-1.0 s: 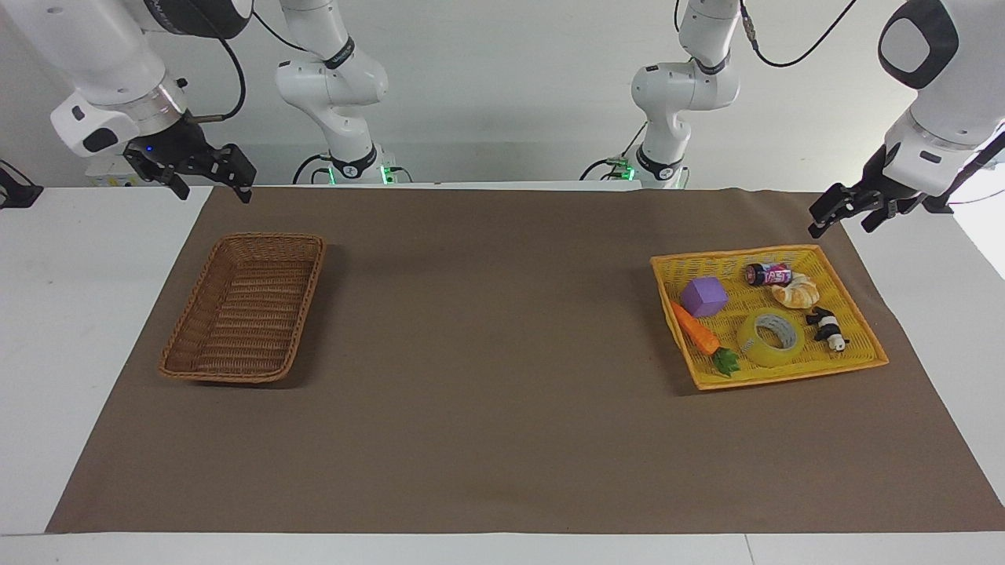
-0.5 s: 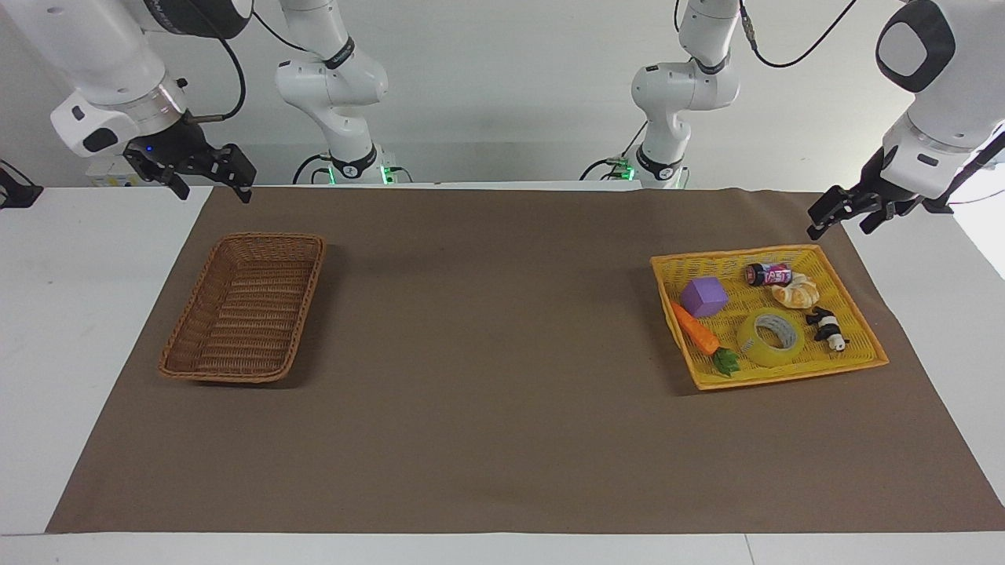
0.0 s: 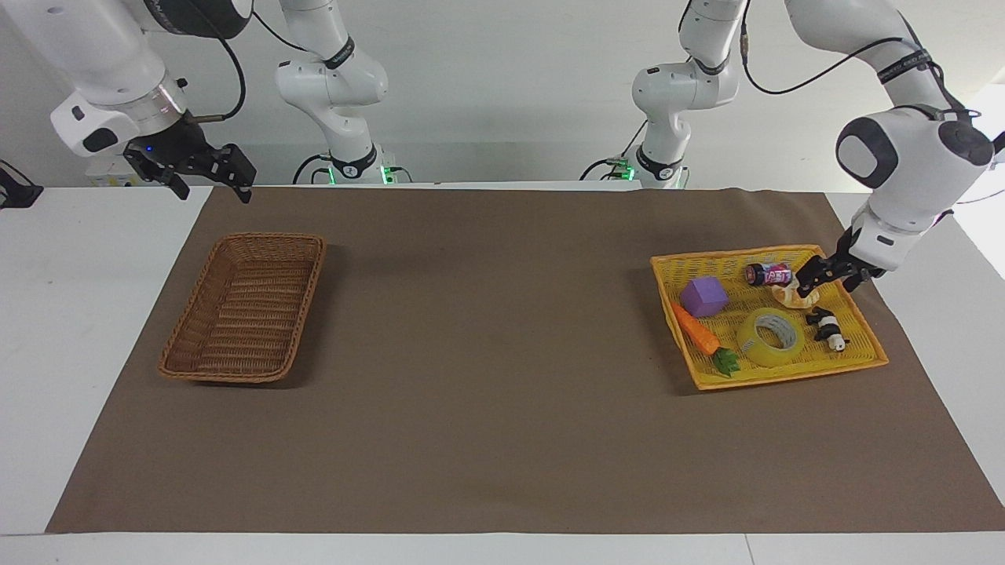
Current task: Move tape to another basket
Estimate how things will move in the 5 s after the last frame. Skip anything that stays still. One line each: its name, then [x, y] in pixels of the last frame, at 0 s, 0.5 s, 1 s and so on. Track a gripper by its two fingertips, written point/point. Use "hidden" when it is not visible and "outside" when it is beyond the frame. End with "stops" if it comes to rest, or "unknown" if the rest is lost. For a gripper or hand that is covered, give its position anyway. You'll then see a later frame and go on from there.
yellow tape roll: [771, 336] [771, 336] [771, 336] [770, 335] [763, 328] [712, 311] [608, 293] [583, 286] [575, 282] stops
robot's left gripper: [804, 294]/[847, 288] [792, 327]/[826, 321] [782, 334]/[811, 329] [778, 335]/[789, 333] [785, 335]/[794, 333] [718, 312]/[728, 311] [592, 294]/[603, 293] [596, 291]/[606, 290] [591, 287]/[601, 286] stops
robot's right gripper: [187, 195]/[245, 198] [187, 195]/[245, 198] [187, 195]/[245, 198] [187, 195]/[245, 198] [187, 195]/[245, 198] [187, 195]/[245, 198] [185, 197]/[243, 197] [296, 228]/[329, 204] [426, 269]/[446, 245] [494, 282]/[516, 265] [520, 272]/[545, 255]

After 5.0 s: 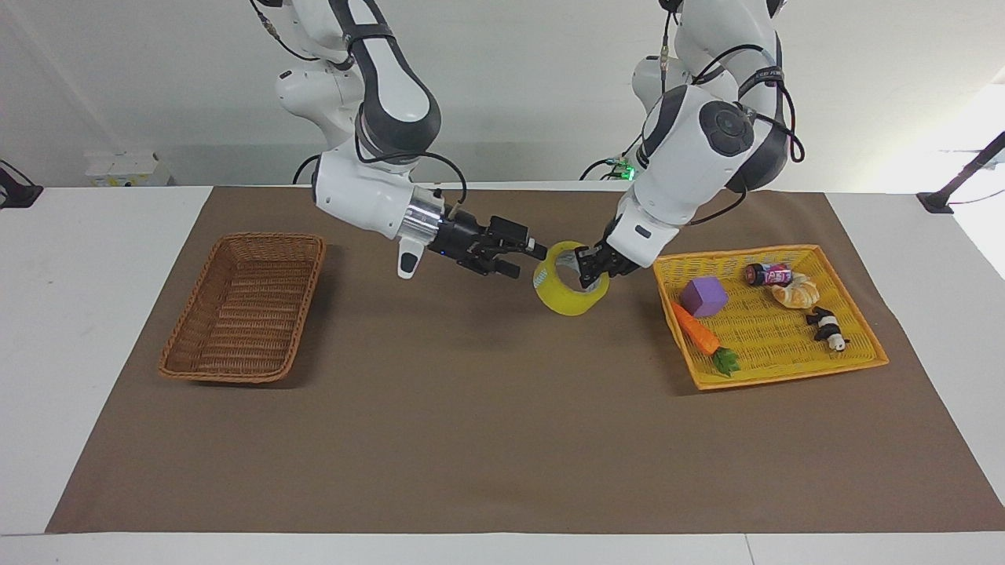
yellow tape roll: [570, 278] [568, 278] [567, 276] [567, 276] [567, 279] [519, 290] [345, 289] [248, 271] [248, 279] [256, 289] [243, 294]
robot's left gripper: [585, 284]/[595, 283] [583, 283]/[593, 283] [581, 282]/[592, 281] [582, 281]/[592, 280] [585, 246]/[624, 246] [720, 229]/[764, 224] [834, 226]/[885, 222] [840, 227]/[890, 223] [816, 230]/[869, 229] [805, 217]/[861, 218] [813, 213]/[870, 214]
robot's right gripper: [519, 272]/[545, 255] [530, 268]/[556, 251] [537, 270]/[554, 258] [538, 269]/[554, 259] [537, 272]/[553, 262] [488, 285]/[503, 275] [325, 289]/[333, 277] [218, 266]/[225, 253] [225, 278]/[234, 266] [232, 287]/[241, 275] [212, 291]/[232, 268]

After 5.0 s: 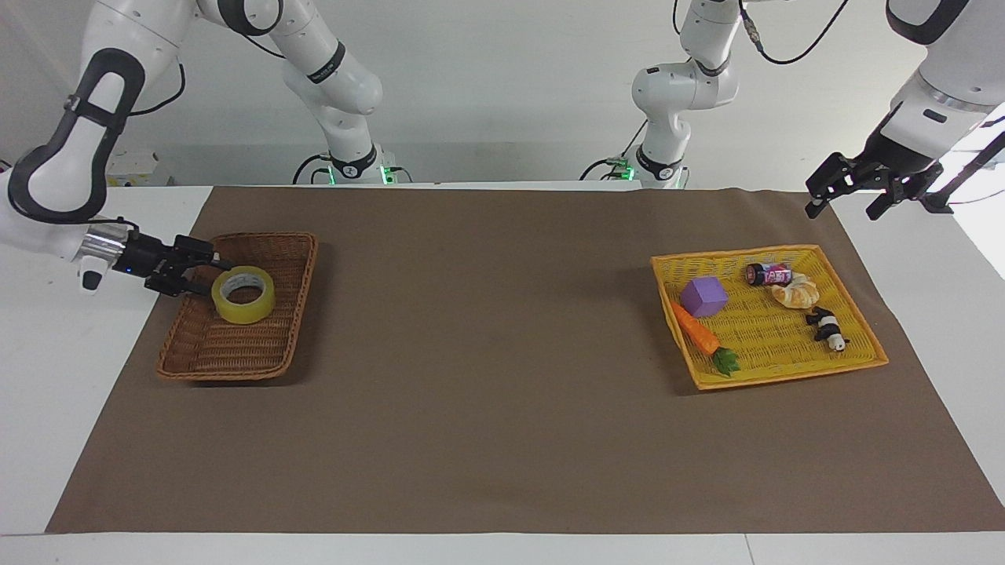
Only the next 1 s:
robot's right gripper: [212, 291]/[232, 268] [175, 277]/[218, 251] [162, 217]/[217, 212]

